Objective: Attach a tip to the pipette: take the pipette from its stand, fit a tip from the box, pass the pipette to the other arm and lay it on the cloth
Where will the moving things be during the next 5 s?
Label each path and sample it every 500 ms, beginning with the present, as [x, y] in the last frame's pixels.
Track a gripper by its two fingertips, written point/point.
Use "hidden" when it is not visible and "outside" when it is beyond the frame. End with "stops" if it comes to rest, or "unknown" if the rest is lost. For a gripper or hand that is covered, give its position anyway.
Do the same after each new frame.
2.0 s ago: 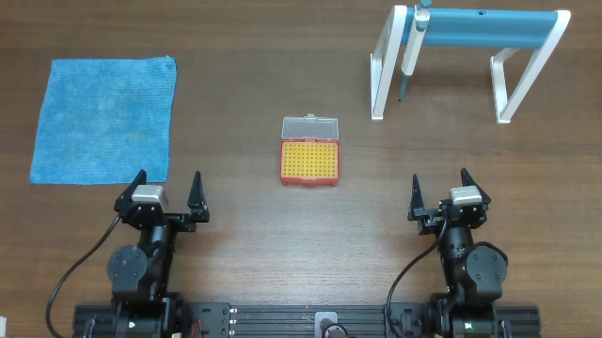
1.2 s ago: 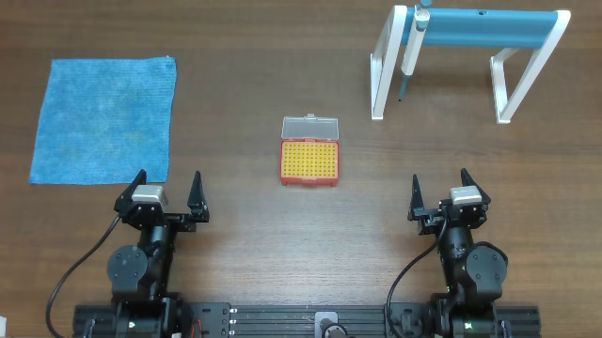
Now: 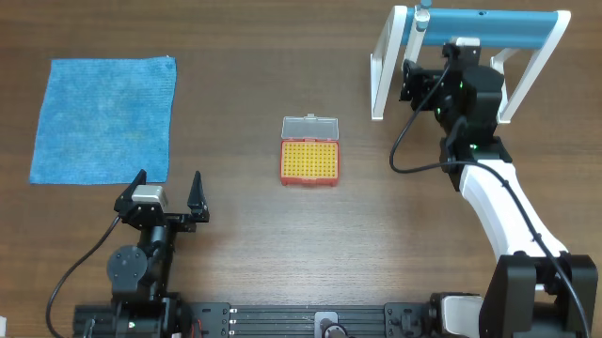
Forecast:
white and blue pipette: [413, 47] [415, 47] [415, 47] [428, 44] [421, 47] [371, 83] [321, 119] [314, 125] [311, 127] [309, 126] [307, 121]
robot's right gripper: [408, 59]/[445, 61] [401, 54]/[438, 55] [402, 54]/[439, 57] [417, 50]/[423, 51] [419, 52]/[425, 52] [366, 44]/[373, 41] [301, 119]/[305, 114] [297, 127]/[302, 123] stops

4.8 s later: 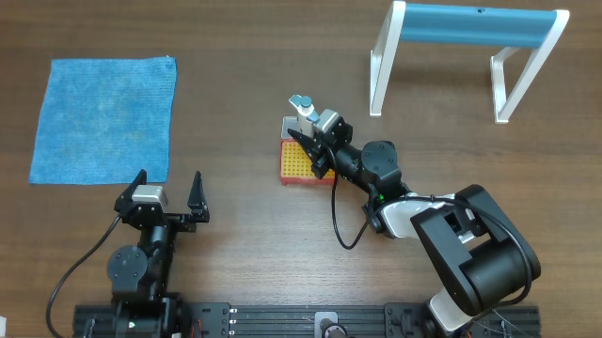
white and blue pipette: [307, 123] [308, 118] [310, 92] [314, 88] [313, 99] [313, 106] [314, 112] [282, 98] [172, 130] [105, 124] [102, 118]
yellow pipette tip: hidden hidden hidden [277, 163] [284, 178] [291, 186] [296, 192] [274, 185] [186, 217] hidden hidden
robot's left gripper: [145, 167]/[196, 169] [145, 167]/[196, 169] [145, 167]/[196, 169] [167, 164]/[199, 166] [199, 137]/[200, 130] [339, 90]/[335, 95] [327, 85]/[322, 90] [323, 81]/[322, 82] [190, 135]/[195, 132] [89, 102]/[95, 100] [109, 74]/[115, 74]
robot's right gripper: [293, 128]/[297, 123] [294, 126]/[298, 122] [291, 93]/[296, 88] [290, 95]/[293, 93] [284, 116]/[286, 113] [284, 126]/[286, 124] [291, 128]/[292, 125] [295, 139]/[300, 122] [350, 118]/[363, 125] [429, 108]/[464, 128] [437, 108]/[472, 131]

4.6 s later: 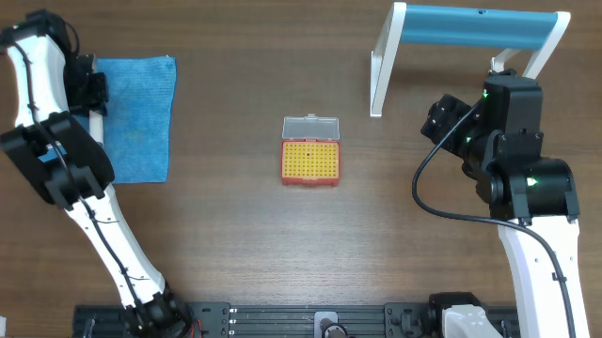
white and blue pipette: [95, 120] [103, 117] [112, 113] [119, 111] stops
robot's left gripper: [95, 106]/[101, 105] [105, 75]/[112, 76] [93, 85]/[122, 86] [62, 37]/[115, 36] [115, 156]/[184, 176] [105, 218]/[164, 206] [90, 184]/[142, 170] [150, 163]/[199, 167] [154, 166]/[202, 170] stops
robot's right gripper: [436, 108]/[471, 129] [436, 108]/[471, 131] [435, 108]/[469, 131] [440, 107]/[483, 133] [442, 153]/[501, 151] [419, 189]/[470, 181] [415, 227]/[462, 220] [415, 228]/[462, 220] [415, 227]/[462, 220] [424, 172]/[475, 168] [423, 175]/[471, 173]

